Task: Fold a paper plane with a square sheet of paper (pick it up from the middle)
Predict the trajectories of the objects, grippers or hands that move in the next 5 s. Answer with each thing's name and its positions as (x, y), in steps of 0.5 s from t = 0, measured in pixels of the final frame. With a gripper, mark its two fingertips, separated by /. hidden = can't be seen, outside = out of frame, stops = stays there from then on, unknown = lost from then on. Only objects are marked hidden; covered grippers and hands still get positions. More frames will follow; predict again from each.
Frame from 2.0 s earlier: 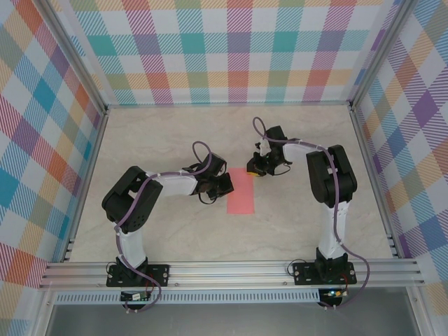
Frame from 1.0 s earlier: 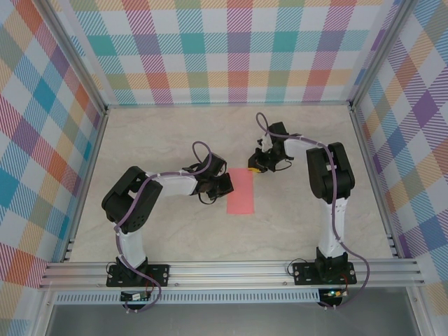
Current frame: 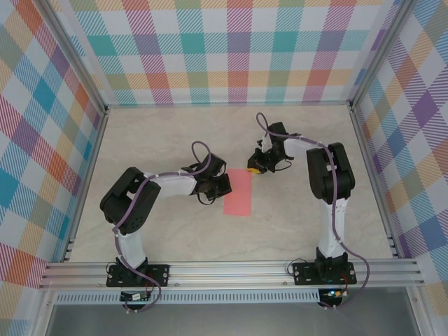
robot's left gripper: (229, 191)/(229, 191) (229, 191)/(229, 191) (229, 191)/(229, 191) (229, 191)/(229, 191) (229, 192)/(229, 192) (228, 192)/(228, 192) (228, 192)/(228, 192) (228, 192)/(228, 192) (222, 184)/(227, 182) (214, 190)/(222, 186) (215, 194)/(223, 190)
robot's right gripper: (248, 169)/(249, 170) (248, 169)/(250, 170) (247, 172)/(249, 173) (246, 167)/(249, 168) (246, 170)/(248, 171) (244, 176)/(246, 178) (241, 210)/(243, 211) (245, 213)/(247, 214) (247, 195)/(255, 197) (241, 195)/(249, 197) (241, 197)/(249, 199)

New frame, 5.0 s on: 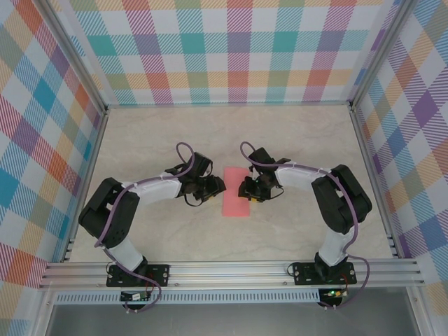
robot's left gripper: (215, 194)/(223, 189) (219, 195)/(226, 190) (217, 207)/(224, 201) (220, 207)/(226, 201) (222, 208)/(227, 203) (223, 207)/(228, 203) (227, 199)/(231, 195) (227, 195)/(230, 192) stops
robot's right gripper: (241, 197)/(249, 199) (241, 197)/(249, 199) (241, 197)/(249, 199) (241, 197)/(249, 199) (241, 197)/(249, 199) (241, 197)/(249, 199) (241, 197)/(249, 199) (240, 196)/(250, 199) (234, 203)/(246, 201) (225, 212)/(238, 206) (222, 211)/(235, 205)

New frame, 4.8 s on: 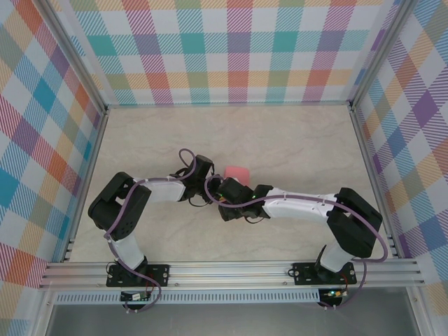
robot's left gripper: (229, 193)/(230, 191) (229, 193)/(230, 191) (229, 192)/(230, 191) (222, 195)/(230, 187) (217, 193)/(227, 184) (224, 197)/(233, 188) (229, 192)/(232, 190) (230, 191)/(230, 191) (230, 192)/(230, 192) (229, 192)/(230, 192) (215, 194)/(225, 186)
robot's right gripper: (225, 211)/(237, 205) (224, 210)/(233, 206) (230, 204)/(231, 204) (234, 202)/(234, 202) (236, 200)/(236, 200) (234, 202)/(234, 202) (233, 202)/(234, 202) (225, 209)/(235, 204) (225, 211)/(236, 204) (231, 205)/(233, 204) (237, 199)/(237, 199)

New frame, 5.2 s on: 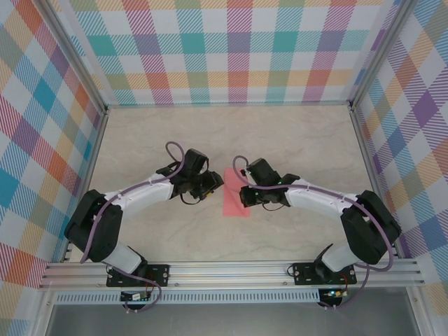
robot's left gripper: (213, 191)/(221, 185) (228, 203)/(230, 203) (230, 209)/(230, 209) (221, 209)/(222, 209) (220, 209)/(221, 209) (220, 209)/(221, 209) (220, 209)/(221, 209) (220, 209)/(221, 209) (220, 209)/(221, 209) (224, 193)/(224, 193) (232, 191)/(232, 191)

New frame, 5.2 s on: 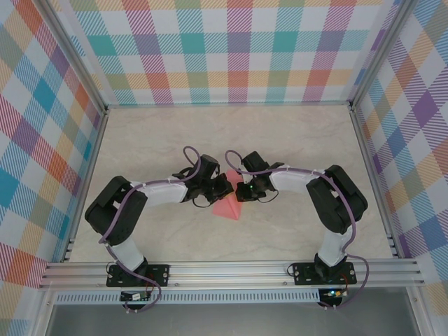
robot's left gripper: (232, 191)/(232, 191) (230, 195)/(230, 195) (230, 197)/(230, 197) stops
robot's right gripper: (238, 199)/(240, 198) (238, 199)/(240, 198) (238, 199)/(240, 198) (236, 198)/(240, 197) (236, 190)/(246, 189) (236, 199)/(238, 200) (230, 208)/(232, 208) (229, 210)/(231, 211) (231, 211)/(233, 212) stops

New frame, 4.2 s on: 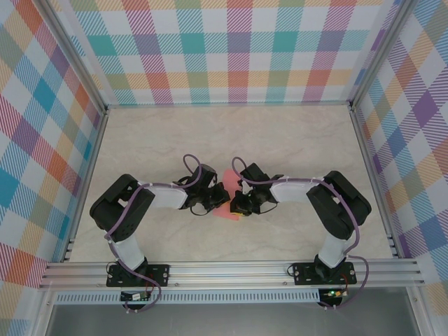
robot's right gripper: (231, 212)/(233, 213) (232, 213)/(234, 213) (232, 216)/(234, 216) (233, 219)/(235, 219) (228, 210)/(230, 211) (232, 216)/(234, 217) (235, 220)/(237, 221) (235, 215)/(238, 216) (231, 214)/(233, 215) stops

